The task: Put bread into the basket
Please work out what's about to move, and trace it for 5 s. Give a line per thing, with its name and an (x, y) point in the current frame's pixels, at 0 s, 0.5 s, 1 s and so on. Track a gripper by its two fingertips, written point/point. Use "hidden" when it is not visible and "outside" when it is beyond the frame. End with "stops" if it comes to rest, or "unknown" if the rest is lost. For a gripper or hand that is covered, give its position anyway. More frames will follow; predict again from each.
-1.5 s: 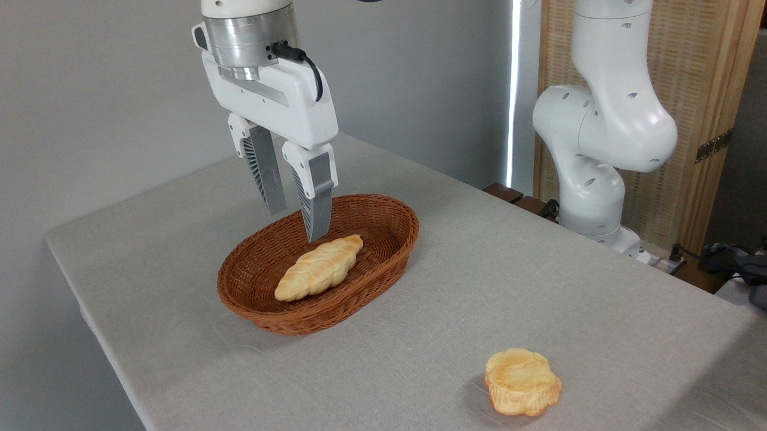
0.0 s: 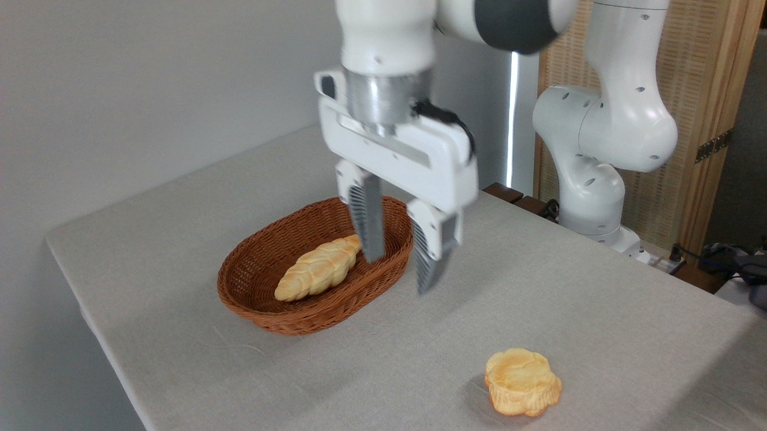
round golden bread bun: (523, 382) (523, 382) (523, 382) (524, 382) (526, 381) (525, 382) (523, 381) (523, 380) (519, 381) (440, 319) (361, 257)
white gripper with gray fingers: (376, 260)/(427, 292) (422, 305)/(473, 343) (453, 341)/(503, 386) (471, 354)/(519, 398) (486, 360)/(532, 403) (500, 366)/(544, 407) (501, 368)/(545, 408) (507, 369)/(544, 402) (507, 365)/(535, 391) (429, 302)/(456, 327) (350, 239)/(377, 263)

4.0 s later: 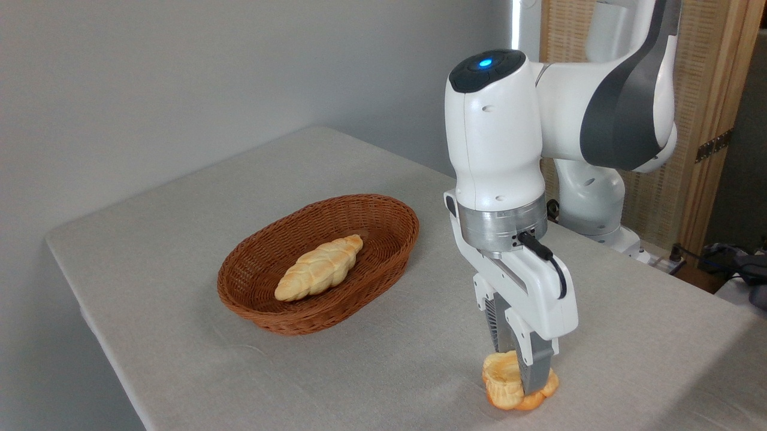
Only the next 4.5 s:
round golden bread bun: (519, 381) (440, 319) (361, 257) (327, 233) (325, 236) (324, 240) stops
white gripper with gray fingers: (507, 365)/(535, 391) (429, 302)/(456, 327) (350, 239)/(377, 263) (314, 218)/(342, 241) (313, 221)/(340, 243) (312, 223)/(341, 246) (310, 224)/(345, 248) (302, 218)/(338, 242) (294, 213)/(331, 237) (289, 210)/(327, 233)

